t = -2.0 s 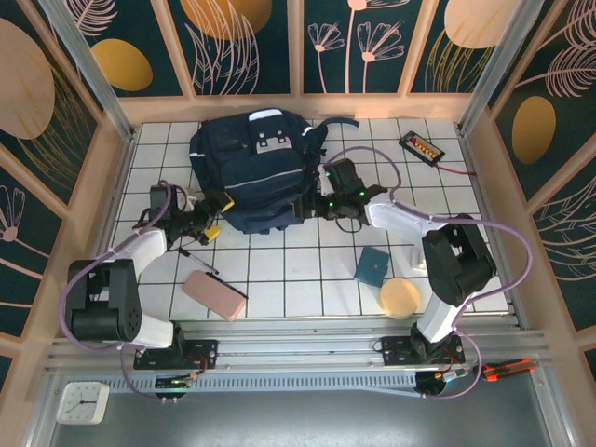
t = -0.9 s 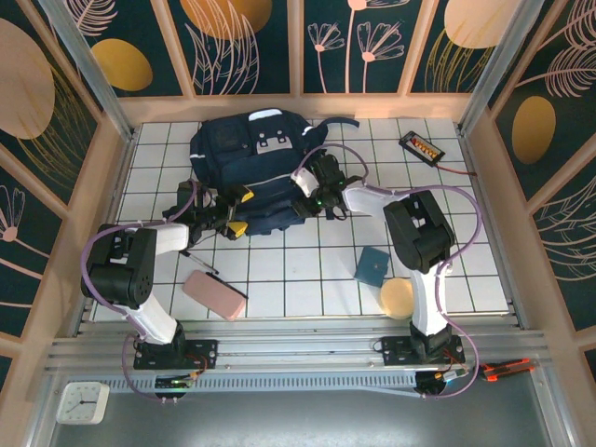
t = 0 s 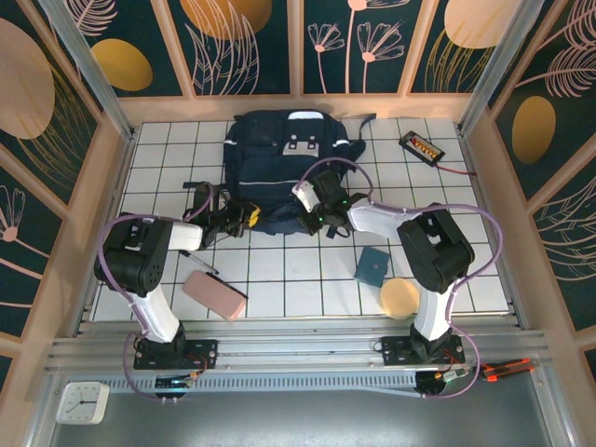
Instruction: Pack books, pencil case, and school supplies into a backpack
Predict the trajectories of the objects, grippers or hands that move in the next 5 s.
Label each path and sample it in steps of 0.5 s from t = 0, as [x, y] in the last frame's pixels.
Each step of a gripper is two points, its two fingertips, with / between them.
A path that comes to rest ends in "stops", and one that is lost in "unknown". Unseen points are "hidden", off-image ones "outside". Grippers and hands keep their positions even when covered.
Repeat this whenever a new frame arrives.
navy blue backpack: [286, 170] [286, 172] [287, 171] [285, 171] [284, 170] [283, 169] [282, 169] [281, 170] [279, 171] [275, 173] [273, 173]
robot's left gripper: [260, 213]/[260, 210] [237, 206]/[237, 205] [239, 196]/[239, 195] [240, 195]/[240, 195] [243, 195]/[243, 194] [243, 192]/[243, 192] [243, 193]/[243, 192] [241, 194]/[241, 194] [231, 194]/[231, 194] [221, 196]/[221, 195] [218, 199]/[220, 193]
robot's right gripper: [300, 215]/[301, 215] [321, 209]/[321, 208] [276, 229]/[287, 223] [276, 222]/[291, 219] [280, 209]/[293, 211] [279, 203]/[288, 205] [284, 205]/[286, 205] [289, 206]/[289, 206] [312, 209]/[312, 209] [342, 199]/[342, 199] [327, 183]/[341, 182]

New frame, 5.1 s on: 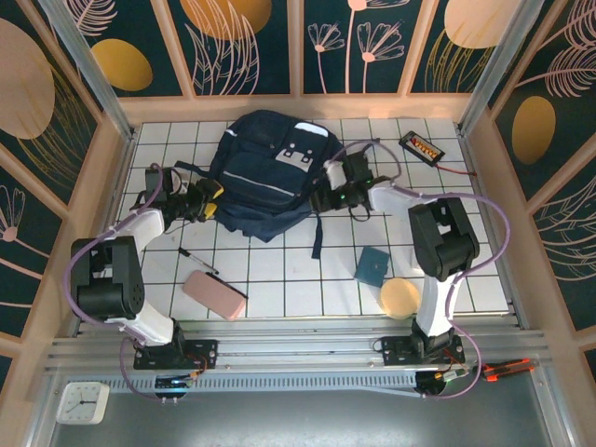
robot's left gripper: [216, 203]/[222, 188] [247, 212]/[258, 188] [254, 211]/[263, 192] [251, 212]/[252, 211] [244, 213]/[244, 213] [232, 215]/[237, 206] [229, 217]/[236, 204] [232, 221]/[238, 206] [233, 221]/[239, 206] [233, 221]/[239, 206] [222, 212]/[236, 194]
robot's right gripper: [314, 200]/[329, 194] [316, 221]/[326, 206] [314, 207]/[314, 207] [325, 203]/[325, 203] [328, 198]/[329, 197] [342, 189]/[353, 181] [305, 183]/[311, 168] [307, 186]/[310, 171] [308, 194]/[311, 179] [307, 189]/[307, 185] [308, 194]/[308, 194]

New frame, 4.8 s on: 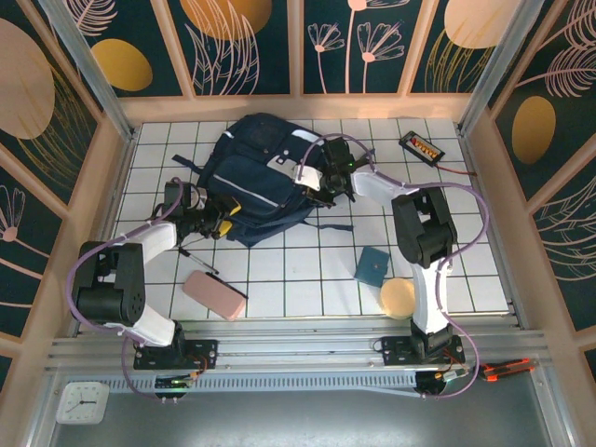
navy blue backpack: [266, 178] [264, 181] [265, 181] [265, 181] [270, 179] [275, 181] [278, 187] [278, 189] stops
robot's left gripper: [231, 221]/[239, 206] [207, 170]/[234, 161] [223, 199]/[242, 219] [235, 189]/[245, 215] [252, 202]/[254, 215] [268, 207]/[268, 208] stops
robot's right gripper: [308, 190]/[308, 190] [309, 193]/[309, 193] [309, 194]/[309, 194] [309, 194]/[309, 194] [311, 190]/[327, 168] [322, 151]/[342, 169] [334, 169]/[343, 181] [321, 180]/[328, 191] [323, 186]/[326, 190] [326, 189]/[327, 191] [332, 187]/[335, 192]

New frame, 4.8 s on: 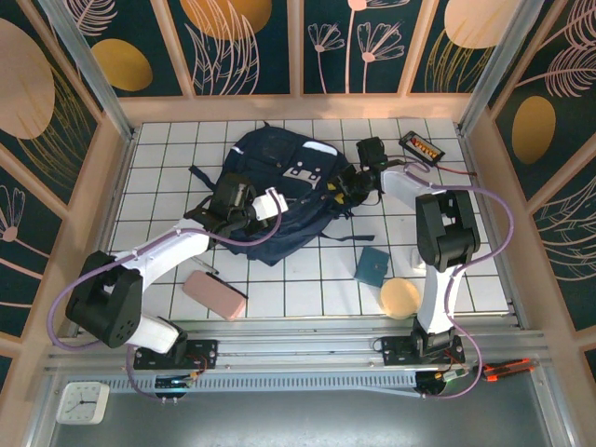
robot's right gripper: [330, 186]/[336, 194] [330, 186]/[334, 193] [332, 183]/[338, 188] [326, 195]/[347, 175] [323, 207]/[335, 185] [321, 206]/[326, 195] [325, 204]/[327, 200] [324, 202]/[325, 201] [312, 210]/[313, 209] [299, 218]/[299, 218] [294, 220]/[294, 220]

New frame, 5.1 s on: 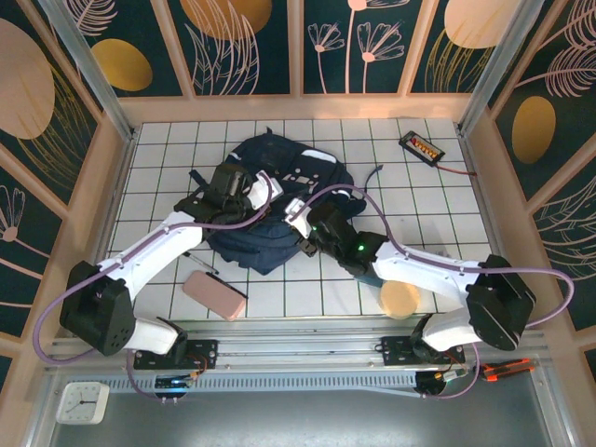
navy blue backpack: [278, 200] [280, 199] [266, 192] [256, 191] [266, 193] [275, 192] stops
robot's left gripper: [268, 203]/[268, 203] [274, 199]/[275, 200] [265, 175]/[266, 176] [272, 176]/[273, 176] [297, 183]/[297, 183] [300, 188]/[301, 188] [297, 189]/[297, 189] [301, 179]/[302, 179] [303, 175]/[303, 175] [303, 181]/[303, 181] [269, 189]/[300, 196]
robot's right gripper: [294, 221]/[295, 220] [294, 223]/[294, 223] [295, 192]/[295, 192] [300, 176]/[301, 176] [318, 191]/[319, 191] [308, 209]/[309, 209] [289, 212]/[289, 210] [311, 185]/[346, 174] [328, 188]/[345, 205] [311, 163]/[322, 178] [312, 167]/[314, 170]

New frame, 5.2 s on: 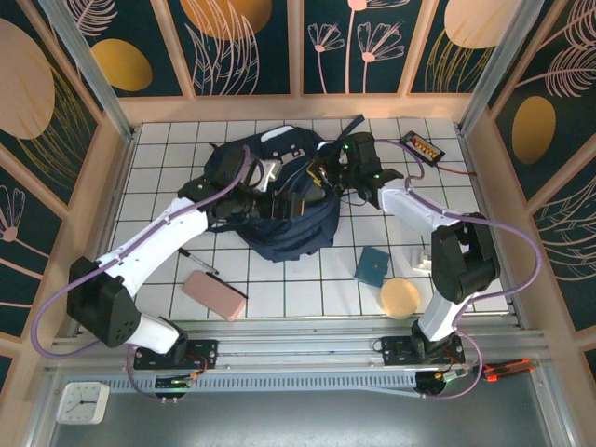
robot's left gripper: [274, 206]/[301, 207] [282, 224]/[301, 220] [287, 223]/[304, 218] [286, 221]/[299, 216] [286, 217]/[294, 214] [290, 215]/[290, 215] [260, 229]/[260, 229] [235, 219]/[236, 219] [243, 217]/[243, 217] [235, 218]/[235, 218] [221, 204]/[222, 204]
robot's right gripper: [309, 167]/[310, 170] [307, 169]/[308, 171] [305, 170]/[307, 172] [304, 171]/[305, 173] [302, 173]/[303, 175] [302, 174]/[303, 176] [313, 179]/[314, 180] [322, 172]/[324, 176] [282, 175]/[291, 186] [285, 185]/[286, 187] [293, 179]/[295, 181]

